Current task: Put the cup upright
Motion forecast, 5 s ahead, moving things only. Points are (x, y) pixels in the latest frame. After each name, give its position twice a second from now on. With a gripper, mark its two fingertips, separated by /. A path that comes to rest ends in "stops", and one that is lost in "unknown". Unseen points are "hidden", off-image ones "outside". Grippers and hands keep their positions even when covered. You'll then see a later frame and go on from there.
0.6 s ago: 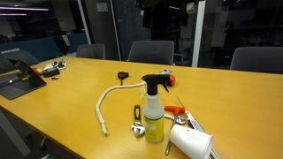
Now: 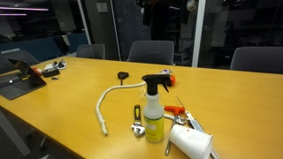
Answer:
clear plastic cup: (149, 92) (149, 92) (149, 92) (149, 92) (149, 92) (149, 92) (149, 92) (149, 92) (149, 92) (157, 97) (162, 97)
gripper: (181, 25)/(147, 26) (181, 25)/(147, 26) (180, 27)/(146, 28) (160, 26)/(133, 26) (133, 37)/(116, 35) (136, 53)/(122, 52) (145, 71)/(133, 71) (156, 82)/(144, 84) (154, 85)/(142, 88) (156, 94)/(150, 96) (157, 95)/(156, 96)

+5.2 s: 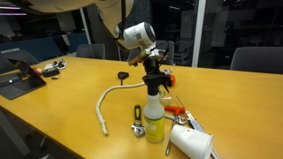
clear plastic cup: (162, 97) (157, 87) (152, 78) (149, 74) (150, 77) (150, 81) (151, 85) stops
gripper: (157, 95)/(156, 95) (153, 87)/(151, 87) (148, 78)/(147, 77) (149, 74)/(147, 73) (151, 79)/(150, 78) (151, 88)/(150, 86) (151, 88)/(150, 86) (152, 89)/(149, 85) (157, 88)/(150, 78) (158, 85)/(151, 75) (158, 85)/(151, 75)

